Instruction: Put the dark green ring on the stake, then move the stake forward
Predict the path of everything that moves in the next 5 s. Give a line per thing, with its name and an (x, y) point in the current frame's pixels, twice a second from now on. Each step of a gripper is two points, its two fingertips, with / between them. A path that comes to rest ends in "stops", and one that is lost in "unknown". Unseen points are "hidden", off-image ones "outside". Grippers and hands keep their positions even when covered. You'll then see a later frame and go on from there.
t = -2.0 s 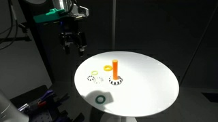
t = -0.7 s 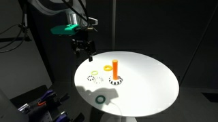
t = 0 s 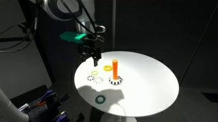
gripper: (95, 66)/(84, 62) (95, 68)/(84, 64) (98, 76)/(88, 71) (102, 85)/(92, 79) (103, 90)/(94, 83) (104, 91)/(94, 84) (106, 94)/(97, 88) (105, 98)/(95, 91) (106, 100)/(96, 93) (106, 102)/(96, 95) (106, 101)/(99, 96)

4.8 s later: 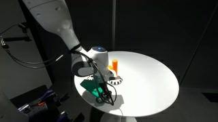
dark green ring: (100, 99) (102, 94) (104, 89) (106, 83) (108, 75) (110, 67) (112, 60) (114, 59) stops
gripper: (105, 102)/(98, 96) (106, 100)/(99, 95) (109, 93)/(102, 89) (110, 84)/(103, 80) (113, 76)/(106, 72) (115, 68)/(108, 65) (117, 62)/(110, 58) (118, 60)/(112, 57) stops

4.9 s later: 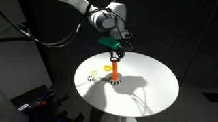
dark green ring: (114, 60) (115, 60) (115, 61) (115, 67) (115, 76) (115, 78) (116, 80) (116, 82) (115, 84) (115, 87) (114, 91)
orange stake with striped base: (115, 73) (115, 73) (115, 73) (115, 73) (115, 73) (115, 73) (116, 74) (116, 76) (115, 79) (115, 82) (114, 85)
gripper: (119, 61)/(112, 58) (119, 62)/(113, 59) (119, 62)/(113, 60) (120, 63)/(112, 59) (120, 63)/(111, 59) (120, 66)/(112, 62) (118, 66)/(114, 64) (119, 68)/(114, 66) (118, 70)/(114, 68) (118, 74)/(113, 72) (117, 77)/(112, 74)

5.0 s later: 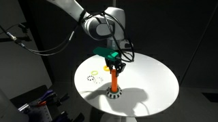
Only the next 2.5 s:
gripper: (117, 77)/(112, 74) (119, 76)/(108, 71) (115, 69)/(104, 64) (105, 61)/(94, 56) (95, 55)/(85, 51) (91, 53)/(81, 49)

